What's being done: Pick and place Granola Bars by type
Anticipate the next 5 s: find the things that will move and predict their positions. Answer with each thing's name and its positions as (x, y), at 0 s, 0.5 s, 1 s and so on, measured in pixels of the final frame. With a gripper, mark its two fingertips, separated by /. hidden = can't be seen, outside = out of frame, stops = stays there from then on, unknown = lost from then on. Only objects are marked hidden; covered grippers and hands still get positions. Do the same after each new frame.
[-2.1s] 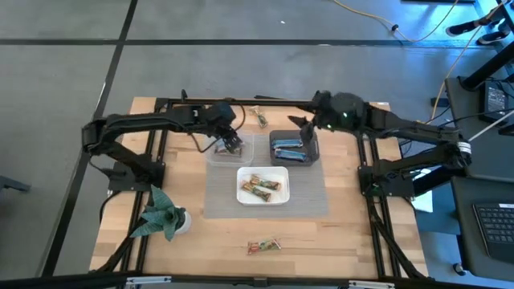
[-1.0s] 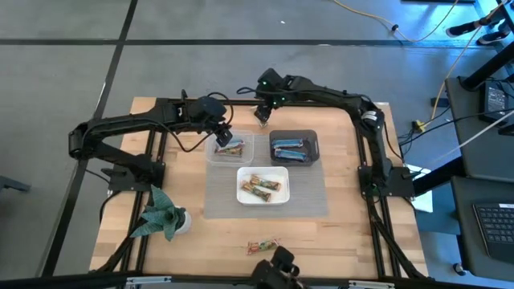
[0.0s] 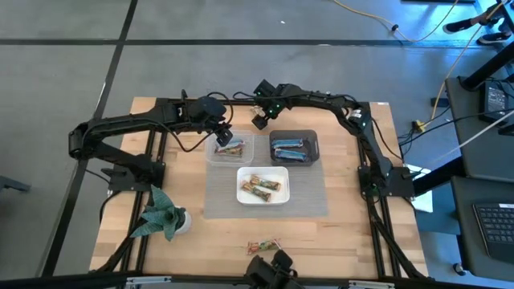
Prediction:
robot's right gripper: (259, 123)/(268, 115) (258, 129)/(267, 121) (258, 130)/(264, 124) (258, 129)/(263, 124) stops

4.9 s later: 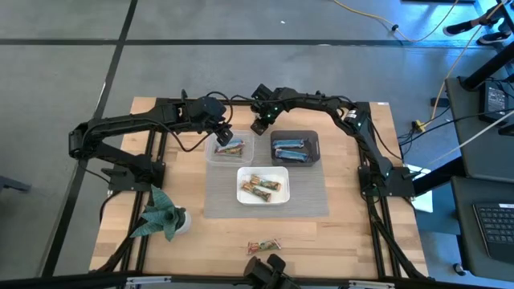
robot's right gripper: (258, 128)/(260, 126) (258, 128)/(260, 126) (258, 127)/(258, 127) (255, 125)/(255, 125) (252, 102)/(253, 102) (247, 101)/(252, 99) (249, 110)/(256, 108) (253, 115)/(260, 114) (252, 121)/(260, 121) (251, 123)/(258, 122) (258, 131)/(263, 126)

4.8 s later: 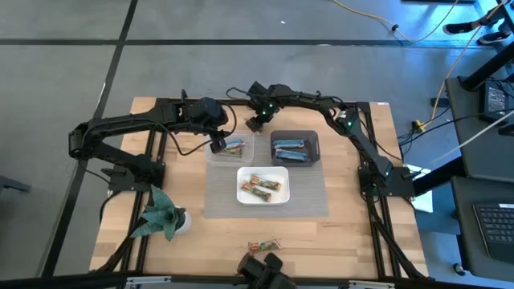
green and gold granola bar: (257, 125) (256, 127) (256, 128) (254, 119) (254, 109) (257, 143) hidden hidden hidden hidden (258, 185)
robot's left gripper: (225, 124)/(228, 132) (225, 124)/(228, 132) (225, 124)/(228, 132) (225, 124)/(228, 132) (225, 124)/(227, 133) (224, 124)/(227, 133) (224, 126)/(229, 133) (232, 140)/(236, 147) (241, 151)/(243, 159) stops
robot's right gripper: (253, 128)/(258, 125) (265, 134)/(268, 127) (266, 132)/(268, 128) (263, 127)/(264, 123) (261, 113)/(263, 109) (270, 146)/(272, 141) (266, 185)/(266, 180) (270, 188)/(270, 183) (273, 190)/(273, 185) (267, 191)/(267, 181) (266, 190)/(265, 178)

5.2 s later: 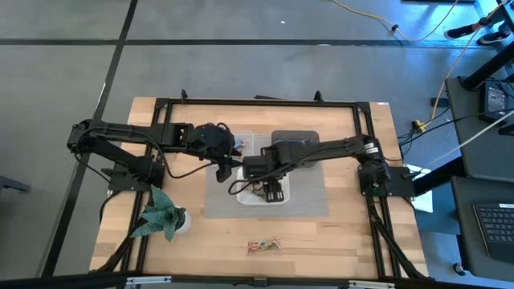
robot's left gripper: (241, 155)/(243, 163) (241, 167)/(242, 176) (246, 170)/(246, 179) (258, 179)/(256, 195) (262, 191)/(260, 207) (265, 208)/(262, 225) (277, 224)/(274, 244) (276, 234)/(274, 252) (263, 234)/(262, 251) (259, 236)/(259, 252) (259, 238)/(259, 249)
robot's right gripper: (267, 187)/(266, 175) (289, 171)/(290, 157) (313, 172)/(316, 159) (318, 172)/(319, 160) (317, 174)/(319, 163) (318, 174)/(319, 162) (318, 174)/(319, 162) (319, 174)/(321, 163) (319, 175)/(321, 164) stops

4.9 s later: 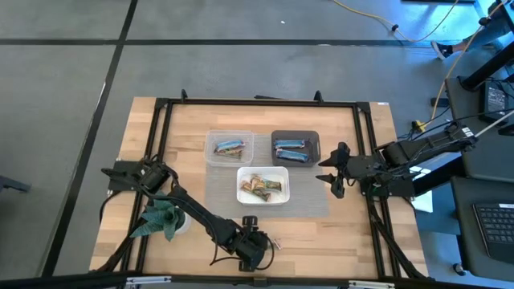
red-edged granola bar: (263, 246) (263, 246) (262, 245) (248, 213) (234, 181) (232, 169) (231, 157) (230, 145) stops
robot's left gripper: (259, 238)/(259, 249) (259, 239)/(259, 247) (258, 240)/(258, 246) (260, 232)/(260, 239) (234, 169)/(236, 176) (224, 150)/(226, 156) (225, 140)/(226, 145) (227, 139)/(228, 145) (227, 145)/(228, 150) (228, 145)/(229, 150) (230, 142)/(232, 150)

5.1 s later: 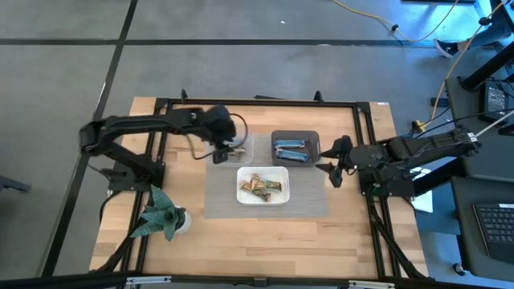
robot's left gripper: (233, 142)/(234, 150) (214, 140)/(215, 149) (205, 145)/(205, 152) (206, 147)/(207, 154) (201, 143)/(203, 150) stops
robot's right gripper: (314, 167)/(318, 157) (324, 157)/(326, 147) (328, 162)/(328, 152) (330, 159)/(331, 149) (329, 156)/(331, 148) (324, 162)/(325, 152) stops

